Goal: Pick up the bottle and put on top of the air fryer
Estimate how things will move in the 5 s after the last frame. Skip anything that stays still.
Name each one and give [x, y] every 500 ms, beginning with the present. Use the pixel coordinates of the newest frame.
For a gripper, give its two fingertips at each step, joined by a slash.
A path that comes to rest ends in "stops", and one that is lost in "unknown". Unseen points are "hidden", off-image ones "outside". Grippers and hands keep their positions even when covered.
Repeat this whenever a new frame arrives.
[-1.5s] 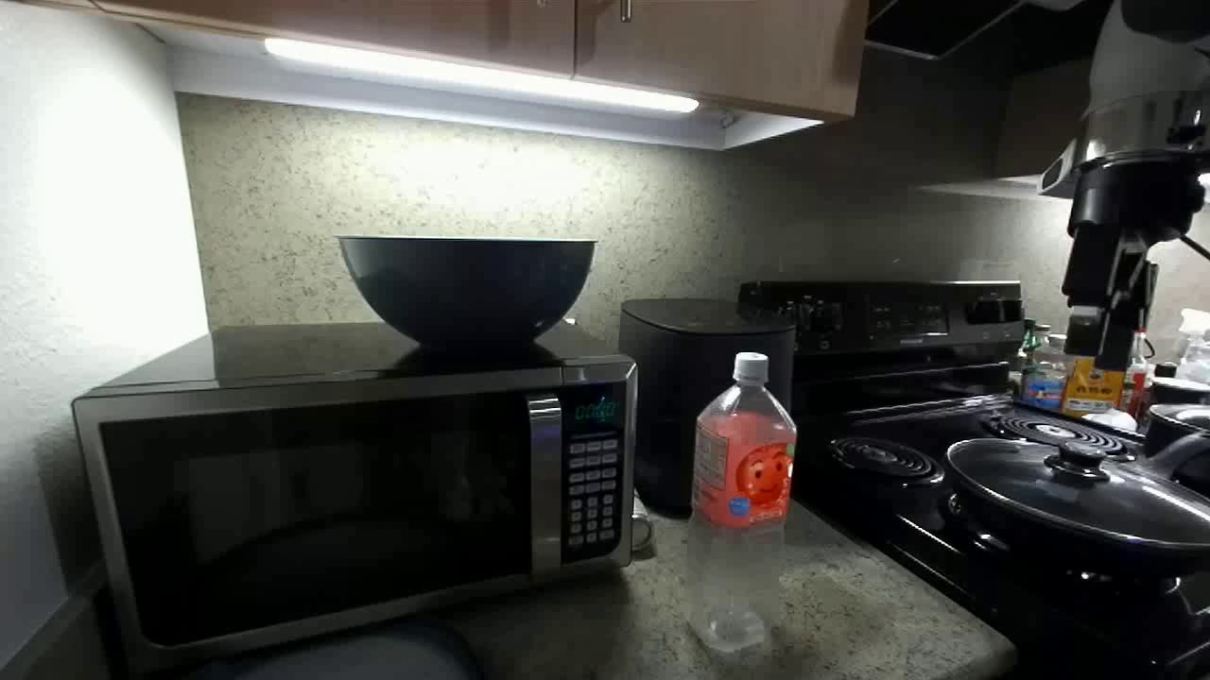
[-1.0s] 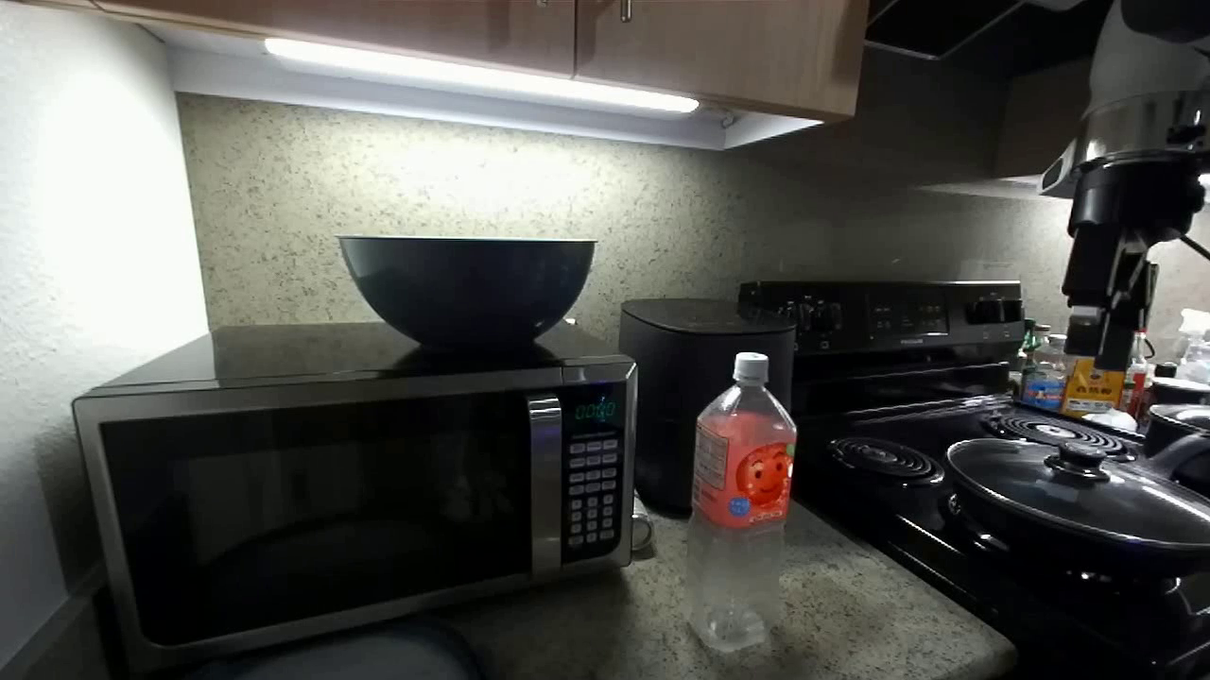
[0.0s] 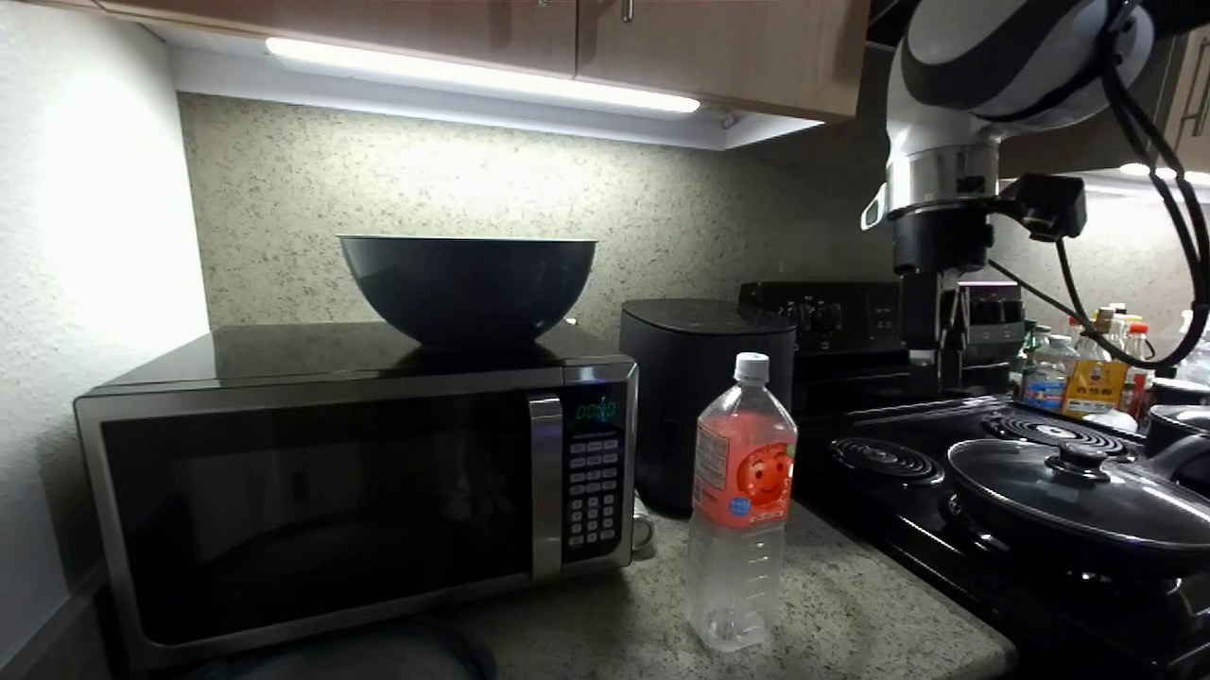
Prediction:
clear plastic bottle with red label: [739, 510] [739, 510] [739, 510] [739, 510] [739, 510] [739, 510] [739, 510] [741, 510] [741, 509] [737, 458] [746, 348]
gripper: [950, 390]/[927, 395] [895, 378]/[862, 379] [850, 368]/[810, 371] [834, 346]/[796, 346] [806, 357]/[769, 360] [789, 367]/[752, 370] [782, 368]/[746, 372] [769, 390]/[747, 394] [767, 383]/[753, 386] [770, 358]/[755, 363] [787, 261]/[769, 264]

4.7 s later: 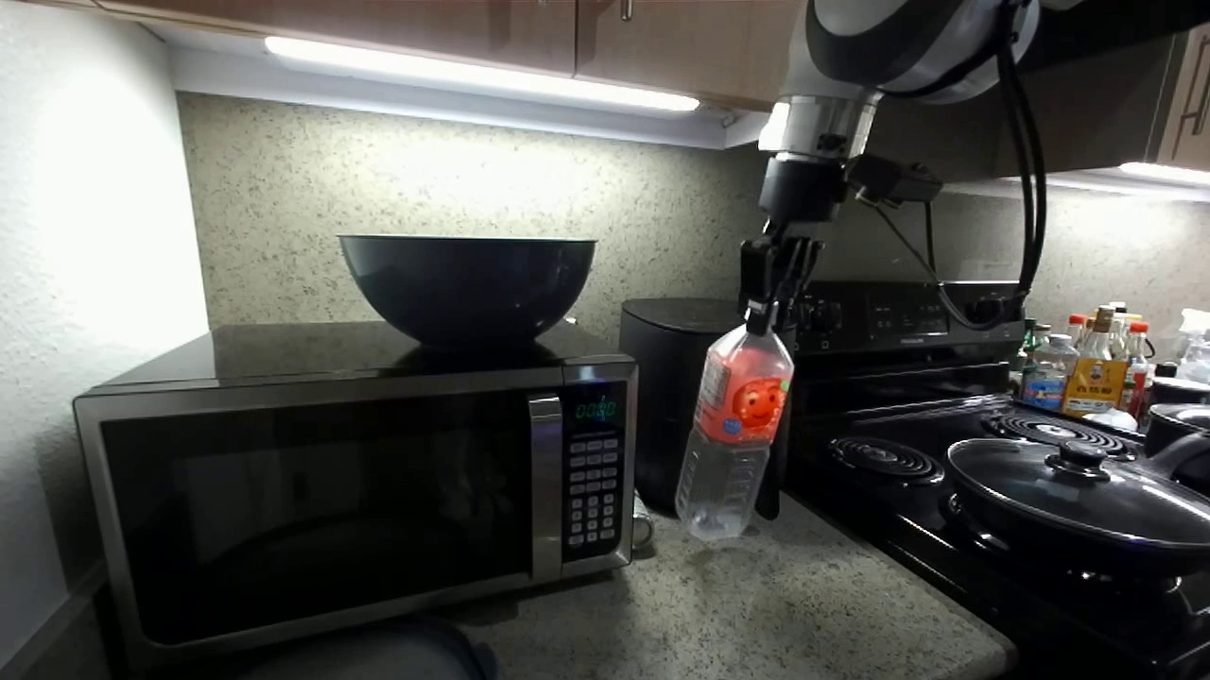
clear plastic bottle with red label: [735, 431] [751, 307] [766, 172] [831, 201] [820, 240] [782, 254] [783, 280] [771, 289] [743, 280] [737, 289] [742, 294]
gripper: [771, 330]/[756, 335] [799, 213]/[780, 215] [838, 62]/[814, 64] [903, 101]/[878, 106] [893, 208]/[870, 213] [847, 203]/[825, 209] [861, 322]/[840, 327] [869, 334]/[851, 341] [822, 282]/[807, 293] [815, 293]/[795, 311] [834, 292]/[794, 321]

